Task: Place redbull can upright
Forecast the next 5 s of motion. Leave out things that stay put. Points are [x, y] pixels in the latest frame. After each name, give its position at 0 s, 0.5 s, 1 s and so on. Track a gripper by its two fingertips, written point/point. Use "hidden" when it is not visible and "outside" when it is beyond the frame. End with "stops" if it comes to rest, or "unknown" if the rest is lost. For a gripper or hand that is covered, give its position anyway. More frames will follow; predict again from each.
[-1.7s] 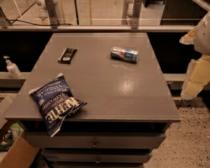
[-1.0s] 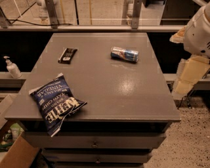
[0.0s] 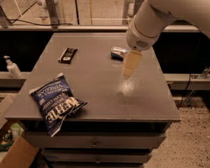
blue and silver Red Bull can: [124, 55] [124, 55] [124, 55] [124, 55] [124, 55] [125, 53] [122, 49] [116, 44] [110, 41] [110, 43] [110, 44]
robot gripper: [125, 78]/[127, 34] [114, 71]/[118, 35] [110, 67]/[115, 37] [112, 66]/[117, 39] [117, 64]/[122, 41] [120, 59]/[124, 45] [116, 53]/[120, 43] [111, 47]/[115, 39] [105, 43]/[109, 35] [105, 44]/[109, 37] [105, 46]/[109, 38]

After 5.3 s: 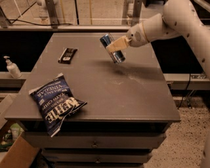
blue and silver Red Bull can: [113, 49] [117, 52] [126, 43] [137, 32] [138, 32] [139, 34] [143, 38] [144, 43] [144, 51] [146, 52] [148, 52]
robot gripper: [107, 50]/[111, 43] [112, 52]/[116, 46] [121, 43]/[126, 39] [132, 31]/[141, 29] [133, 31]/[142, 29] [134, 34]/[143, 31] [138, 39]/[147, 34] [140, 45]/[148, 39] [140, 53]/[148, 46] [141, 55]/[150, 48] [143, 55]/[152, 49]

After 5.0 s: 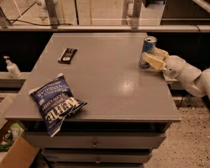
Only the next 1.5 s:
robot gripper: [143, 55]/[152, 49] [144, 59]/[155, 47] [146, 68]/[160, 43] [157, 67]/[172, 37]

